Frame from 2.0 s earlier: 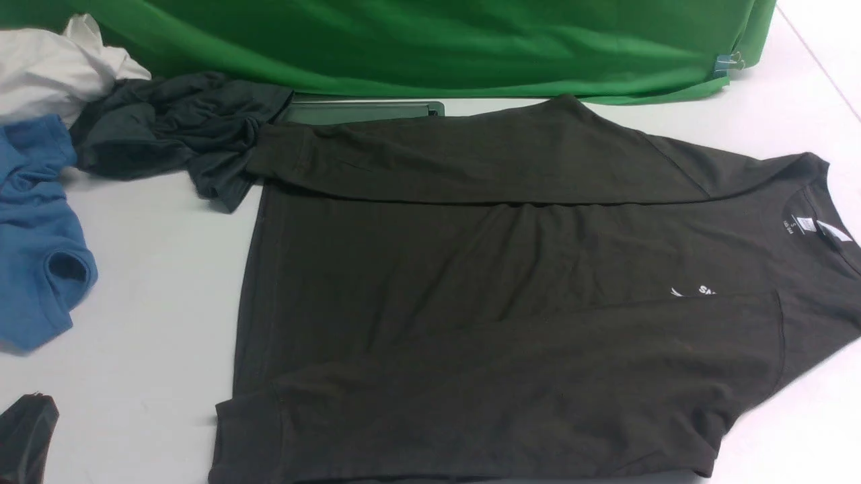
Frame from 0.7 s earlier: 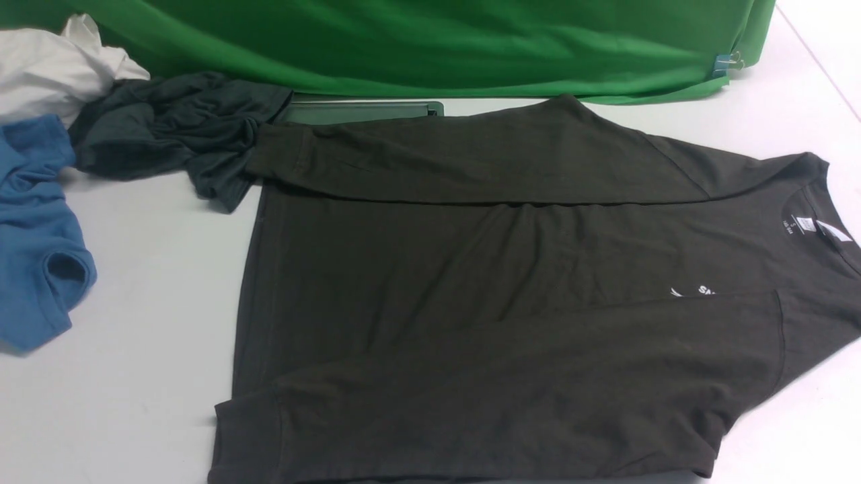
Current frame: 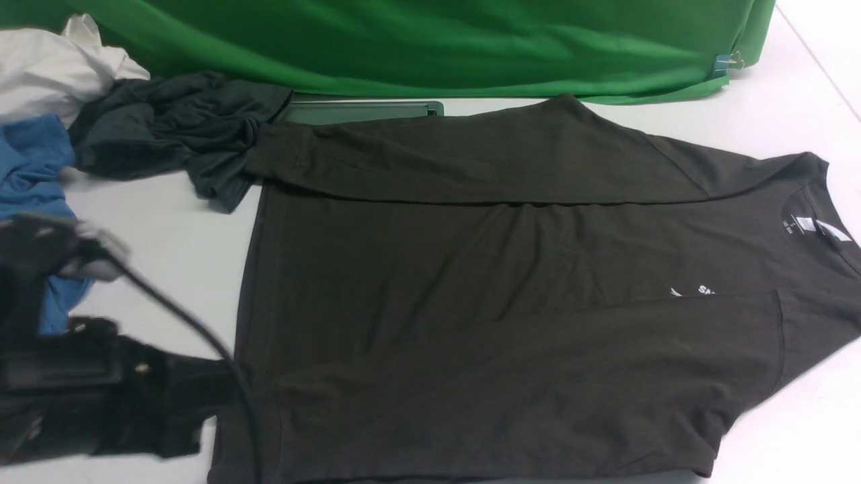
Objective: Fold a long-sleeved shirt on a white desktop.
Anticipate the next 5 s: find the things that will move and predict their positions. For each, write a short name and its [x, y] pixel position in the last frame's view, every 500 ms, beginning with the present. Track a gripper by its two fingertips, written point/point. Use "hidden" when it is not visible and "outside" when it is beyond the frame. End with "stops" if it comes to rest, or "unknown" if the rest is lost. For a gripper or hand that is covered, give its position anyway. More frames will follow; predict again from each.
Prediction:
robot's left gripper: [237, 379]/[239, 379] [297, 399]/[298, 400] [287, 417]/[289, 419] [262, 372]/[280, 396] [284, 374]/[298, 402] [277, 376]/[285, 398] [285, 363]/[297, 399] [287, 385]/[288, 388] [289, 343]/[290, 346] [279, 253]/[280, 256] [284, 241]/[285, 244]
robot's right gripper: outside outside outside outside [855, 441]/outside [855, 432]/outside [855, 423]/outside [855, 413]/outside [855, 408]/outside [855, 408]/outside [837, 426]/[852, 389]

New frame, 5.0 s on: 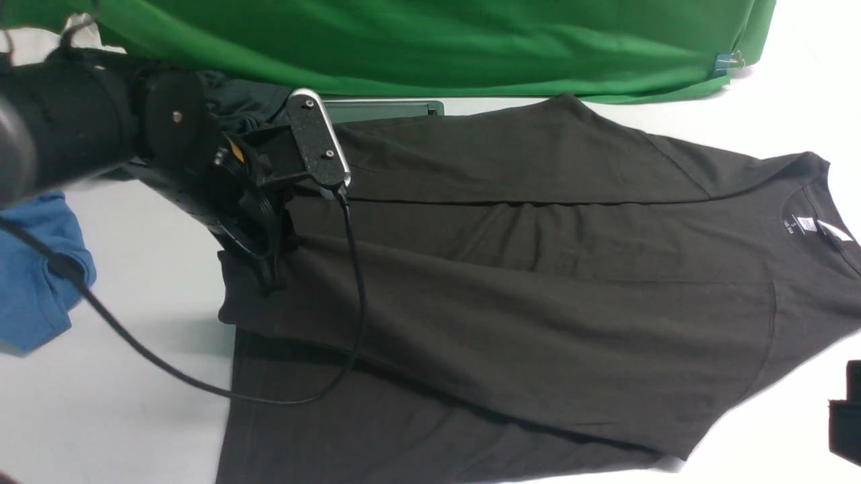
robot's left gripper: [284, 241]/[285, 244] [292, 243]/[293, 246] [281, 226]/[295, 264] [263, 159]/[266, 166] [298, 150]/[299, 186] [301, 162]/[301, 190] [303, 168]/[303, 175] [276, 146]/[277, 149] [292, 179]/[292, 181] [285, 258]/[284, 261] [281, 248]/[286, 301]
robot's right gripper: [837, 426]/[852, 389] [838, 404]/[854, 368] outside outside outside outside outside outside outside stops

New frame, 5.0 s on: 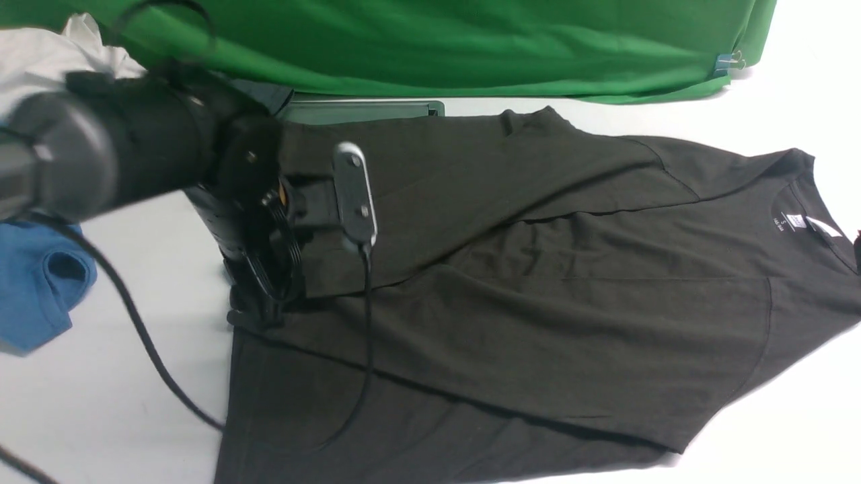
black long-sleeved shirt: [513, 296] [513, 296] [513, 296] [513, 296] [512, 301] [510, 311] [509, 317] [509, 319] [511, 329] [502, 293] [493, 259]
robot's left gripper: [281, 248]/[286, 301] [307, 450]/[310, 479] [266, 468]/outside [265, 455]/outside [249, 481]/outside outside [208, 483]/outside outside outside [200, 355]/[203, 357] [209, 223]/[212, 225]
robot's right gripper: outside outside outside outside [848, 266]/outside [699, 400]/[715, 361] outside/[671, 449] outside/[659, 441] outside [656, 325]/[659, 320] [615, 187]/[618, 183]

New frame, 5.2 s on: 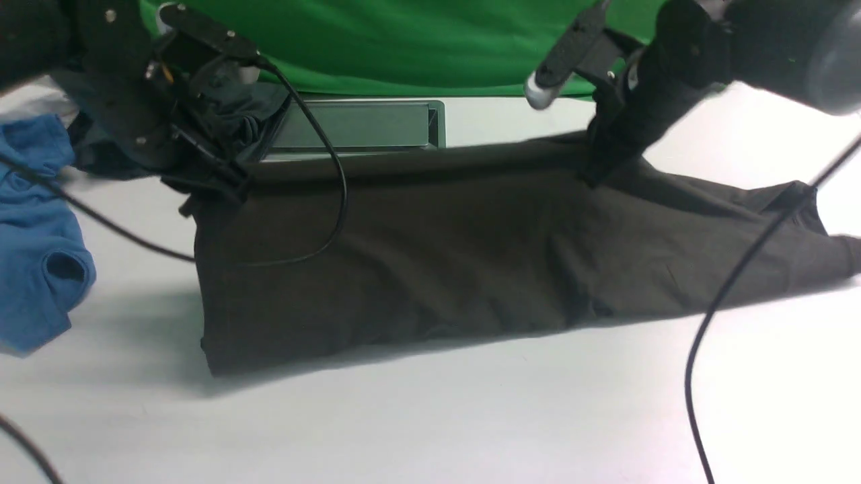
black long-sleeved shirt: [490, 246] [487, 239] [485, 231] stops
robot's left gripper: [205, 181]/[207, 183] [209, 164]/[211, 166] [211, 151]/[224, 162] [271, 152]/[273, 153] [338, 177]/[340, 178] [334, 183]/[336, 184] [284, 277]/[286, 278] [295, 267]/[297, 268] stops
robot's right gripper: [598, 146]/[601, 142] [552, 137]/[555, 132] [543, 106]/[570, 73] [564, 119]/[566, 118] [528, 135]/[529, 135] [709, 103]/[722, 100] [784, 213]/[835, 219] [760, 207]/[802, 216] [760, 203]/[810, 212] [777, 205]/[785, 206] [801, 150]/[805, 150]

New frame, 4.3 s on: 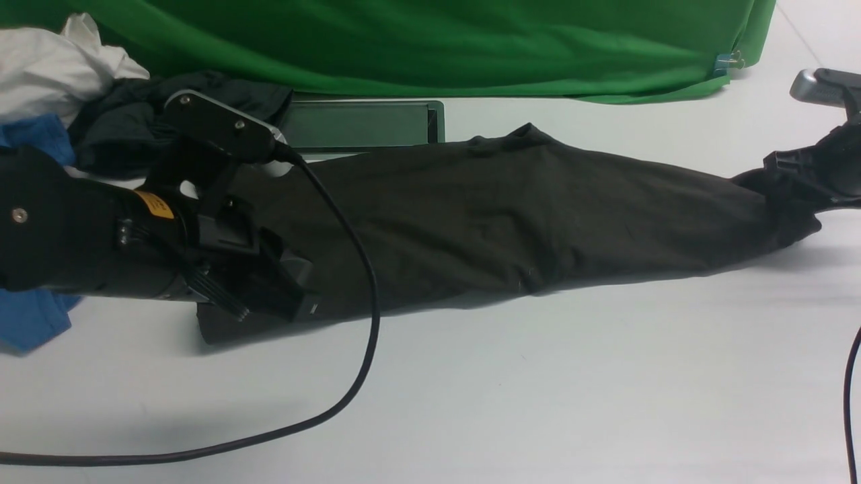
black long-sleeved shirt: [484, 229] [488, 228] [491, 227] [501, 227] [536, 232] [571, 238] [583, 238] [513, 223] [492, 232] [480, 241] [478, 242]
robot's left gripper: [299, 268]/[301, 269] [300, 268]/[302, 269] [301, 264]/[302, 265] [301, 264]/[302, 265] [301, 259]/[302, 260] [246, 171]/[248, 173] [204, 177]/[207, 179] [204, 174]/[206, 176] [203, 173]/[205, 174] [203, 173]/[206, 174] [311, 182]/[313, 183]
robot's right gripper: [768, 206]/[792, 210] [796, 168]/[800, 168] [779, 159]/[819, 154] [761, 190]/[819, 181] [745, 192]/[788, 188] [818, 209]/[824, 209] outside [562, 14]/[569, 14] [423, 96]/[429, 96] [349, 86]/[399, 88] [583, 152]/[585, 152]

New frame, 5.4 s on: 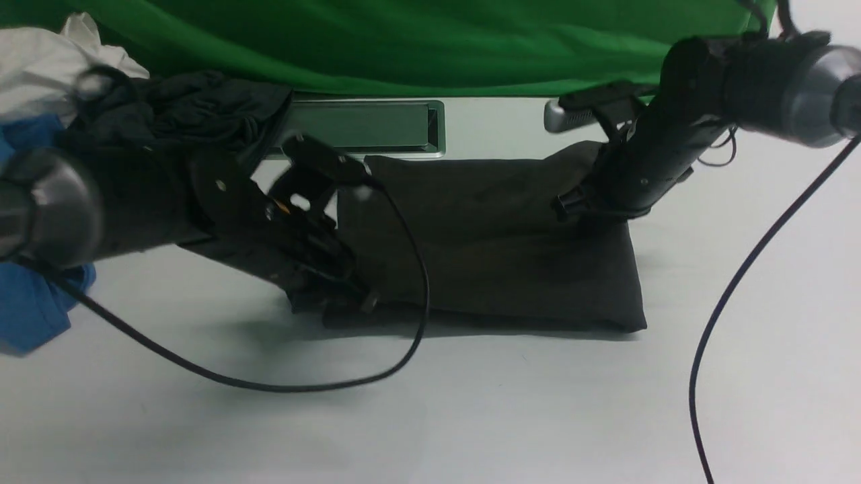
robot's left gripper: [354, 283]/[355, 284] [336, 227]/[337, 228] [134, 147]/[137, 148] [46, 338]/[49, 340] [105, 381]/[107, 383] [104, 381]/[107, 383] [103, 381]/[106, 383] [103, 381]/[106, 382] [103, 381]/[105, 382] outside [54, 415]/[57, 416]
robot's right gripper: [585, 229]/[586, 229] [593, 167]/[594, 166] [610, 163]/[613, 162] [759, 168]/[763, 167] outside outside outside outside outside outside outside

